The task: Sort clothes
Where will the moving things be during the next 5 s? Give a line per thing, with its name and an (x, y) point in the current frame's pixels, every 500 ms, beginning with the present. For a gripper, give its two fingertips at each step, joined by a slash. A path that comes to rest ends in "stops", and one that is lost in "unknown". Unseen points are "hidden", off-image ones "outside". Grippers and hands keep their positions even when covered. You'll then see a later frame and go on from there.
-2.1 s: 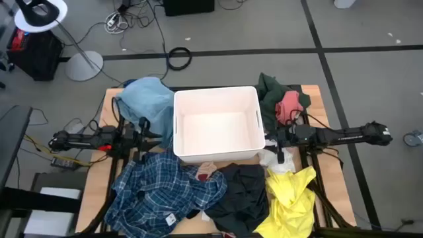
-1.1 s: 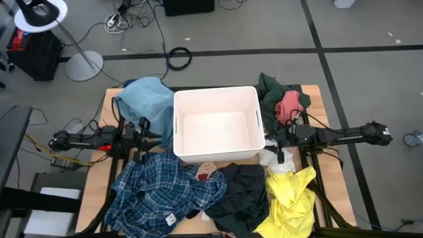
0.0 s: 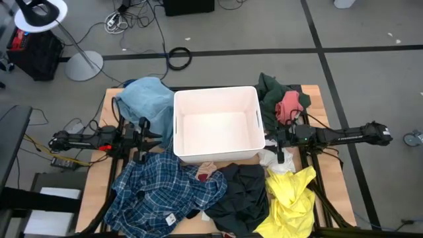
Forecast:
robot's left gripper: (162, 137)/(162, 142) (162, 137)/(162, 142) (161, 136)/(161, 141) (160, 128)/(160, 133) (157, 126)/(157, 131) (158, 137)/(158, 142) (154, 158)/(154, 163) (156, 169)/(157, 174) (159, 167)/(160, 173) (159, 169)/(161, 178) (161, 171)/(163, 176)

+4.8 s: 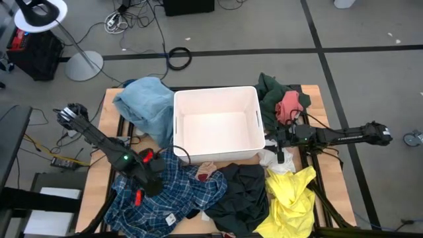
blue plaid shirt: (161, 193) (160, 191) (160, 186) (162, 169) (180, 136) (189, 133) (183, 143) stops
robot's left gripper: (160, 170)/(162, 179) (158, 175)/(158, 175) (151, 163)/(151, 163) (160, 124)/(160, 124) (180, 69)/(180, 69) (209, 52)/(209, 52) (207, 111)/(207, 111) (213, 131)/(215, 137) (210, 111)/(212, 120) (168, 109)/(172, 118) (148, 130)/(153, 136)

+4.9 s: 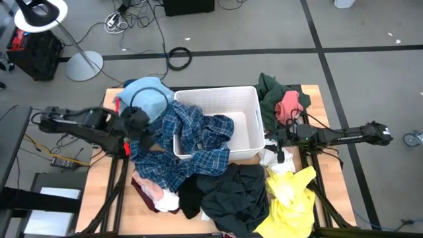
blue plaid shirt: (183, 145) (183, 145) (183, 145) (182, 144) (190, 134) (202, 131) (208, 133) (208, 140) stops
robot's left gripper: (150, 126)/(155, 132) (148, 136)/(151, 142) (152, 141)/(152, 141) (154, 116)/(154, 116) (186, 83)/(186, 83) (229, 52)/(229, 52) (226, 81)/(226, 81) (212, 114)/(212, 114) (211, 128)/(212, 130) (211, 125)/(214, 130) (210, 115)/(213, 121)

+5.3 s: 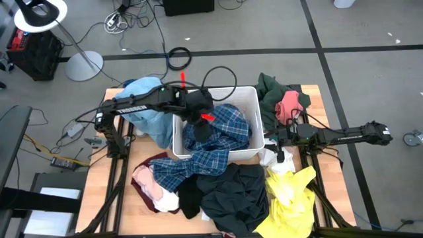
blue plaid shirt: (208, 142) (208, 142) (208, 142) (208, 142) (210, 142) (212, 141) (214, 130) (216, 128) (216, 131) stops
robot's left gripper: (205, 119)/(207, 125) (187, 137)/(189, 144) (171, 160)/(173, 166) (171, 165)/(173, 171) (176, 174)/(176, 174) (195, 156)/(195, 157) (202, 91)/(202, 91) (219, 109)/(219, 109) (223, 127)/(224, 130) (224, 125)/(226, 130) (212, 127)/(213, 134)

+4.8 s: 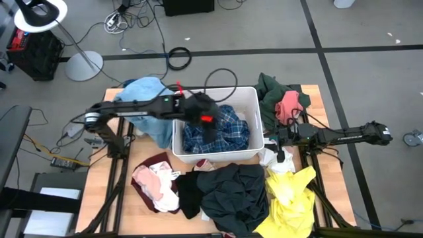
white garment: (276, 157) (276, 157) (276, 157) (276, 157) (276, 157) (277, 156) (277, 156) (277, 156) (277, 156) (280, 154) (280, 143)
robot's left gripper: (218, 122)/(220, 127) (199, 140)/(200, 146) (178, 141)/(179, 148) (174, 144)/(175, 150) (176, 144)/(178, 150) (176, 148)/(177, 154) (171, 154)/(171, 160) (162, 149)/(162, 156) (158, 149)/(158, 155) (158, 152)/(159, 157) (159, 160)/(160, 165)
robot's right gripper: (258, 145)/(258, 138) (258, 145)/(258, 138) (258, 145)/(258, 137) (260, 149)/(258, 143) (259, 143)/(259, 137) (272, 130)/(273, 123) (285, 146)/(287, 141) (277, 152)/(281, 148) (273, 158)/(280, 154) (278, 151)/(278, 151) (279, 134)/(279, 134)

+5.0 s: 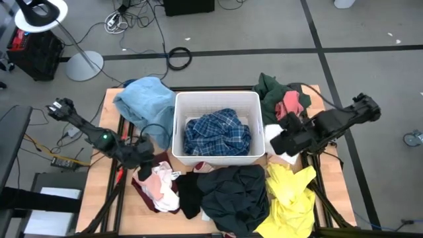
white garment: (280, 143) (263, 127) (223, 133) (219, 137) stops
light pink garment: (148, 182) (148, 182) (148, 182) (148, 182) (148, 182) (148, 182) (148, 182) (150, 180) (151, 178) (156, 163) (153, 169)
robot's left gripper: (159, 160)/(160, 165) (163, 163)/(164, 168) (166, 165)/(167, 171) (166, 166)/(167, 171) (165, 166)/(166, 172) (165, 167)/(166, 173) (159, 170)/(160, 176) (154, 176)/(154, 178) (153, 169)/(153, 169) (155, 157)/(155, 157) (150, 159)/(150, 159)
robot's right gripper: (279, 134)/(279, 134) (258, 121)/(258, 120) (226, 122)/(229, 119) (230, 131)/(234, 123) (252, 145)/(256, 137) (264, 171)/(268, 164) (267, 180)/(271, 174) stops

